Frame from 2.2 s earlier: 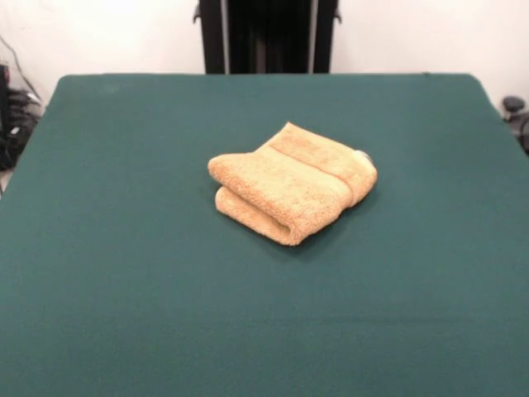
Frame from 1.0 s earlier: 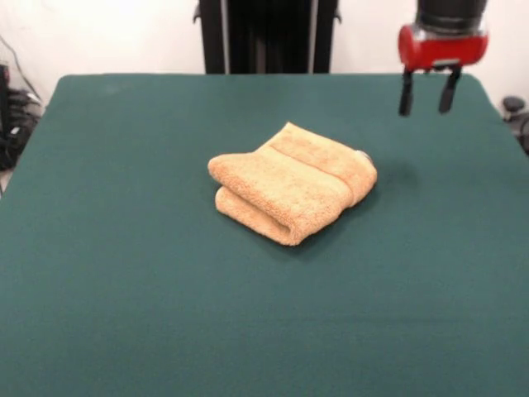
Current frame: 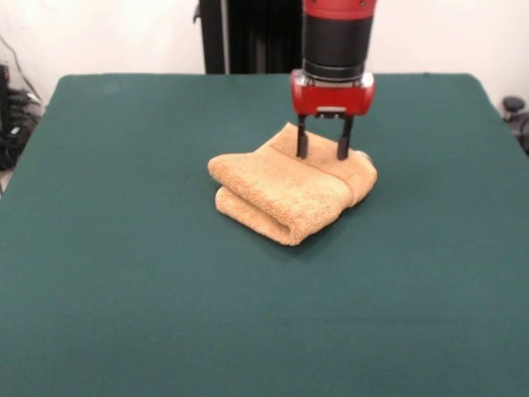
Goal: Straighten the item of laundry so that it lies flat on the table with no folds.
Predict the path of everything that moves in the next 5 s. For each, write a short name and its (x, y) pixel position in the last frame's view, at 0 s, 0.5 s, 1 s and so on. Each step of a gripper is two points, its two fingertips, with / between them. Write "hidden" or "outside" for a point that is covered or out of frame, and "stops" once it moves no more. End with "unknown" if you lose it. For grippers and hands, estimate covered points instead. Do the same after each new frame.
gripper: (339, 159)/(310, 158) (340, 158)/(311, 158) (336, 162)/(307, 164) (324, 153)/(295, 156) (300, 110)/(270, 113) (304, 99)/(274, 102) (317, 103)/(288, 106) (312, 117)/(284, 119) (308, 126)/(282, 128) (303, 129)/(278, 131) (303, 130)/(278, 131)

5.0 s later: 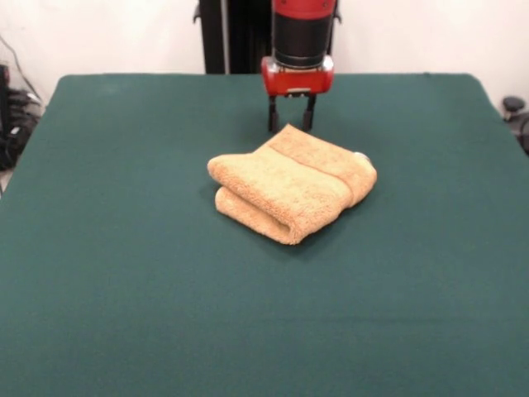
gripper: (303, 130)/(278, 131) (303, 130)/(278, 131) (303, 131)/(278, 131) (303, 131)/(278, 131) (303, 131)/(278, 131) (303, 131)/(278, 131) (303, 131)/(278, 131) (302, 131)/(278, 131) (302, 130)/(278, 130) (302, 124)/(276, 124) (303, 95)/(275, 95)

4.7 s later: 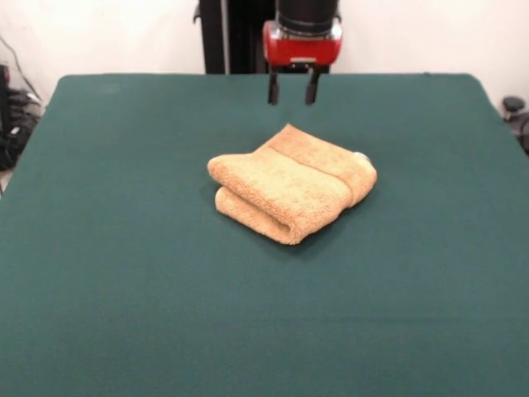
gripper: (305, 103)/(279, 102) (282, 87)/(253, 85) (265, 92)/(238, 90) (270, 93)/(244, 91) (274, 71)/(248, 69) (286, 80)/(261, 79) (293, 112)/(266, 110) (291, 148)/(265, 146) (291, 151)/(264, 149) (291, 149)/(264, 147) (288, 135)/(259, 132)

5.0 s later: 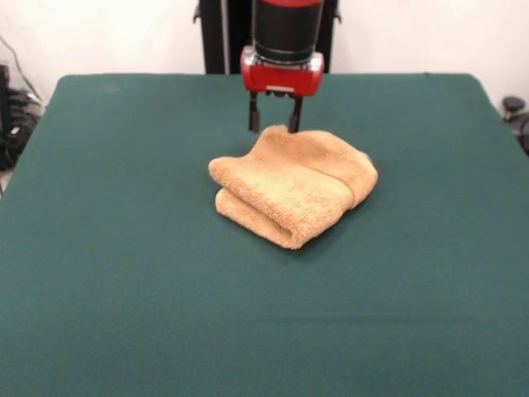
gripper: (288, 135)/(259, 132) (277, 131)/(247, 126) (271, 143)/(240, 138) (270, 161)/(240, 156) (265, 185)/(236, 180) (265, 190)/(236, 185) (264, 191)/(235, 187) (262, 183)/(233, 180) (257, 172)/(227, 171) (257, 168)/(226, 166) (259, 171)/(229, 170)

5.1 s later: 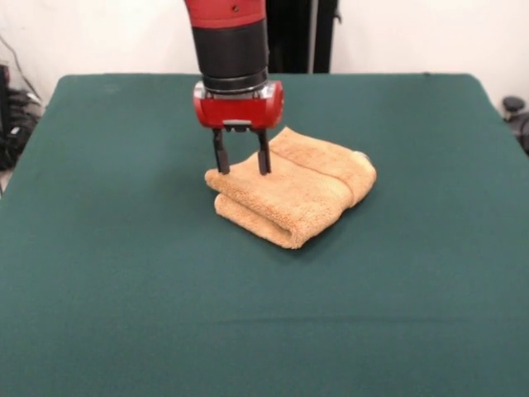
gripper: (260, 173)/(230, 172) (276, 180)/(246, 180) (276, 181)/(247, 182) (272, 168)/(241, 169) (251, 151)/(219, 153) (227, 180)/(193, 181) (240, 215)/(208, 216) (252, 223)/(222, 225) (252, 224)/(222, 225) (262, 224)/(230, 226) (289, 213)/(256, 217)

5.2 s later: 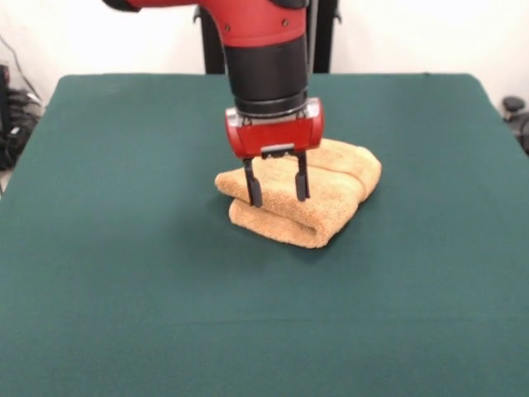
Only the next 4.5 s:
gripper: (297, 204)/(262, 208) (304, 196)/(269, 200) (309, 200)/(275, 204) (324, 207)/(291, 212) (329, 216)/(297, 221) (332, 217)/(300, 222) (332, 218)/(300, 222) (311, 217)/(278, 221) (314, 218)/(281, 222) (323, 222)/(290, 226)

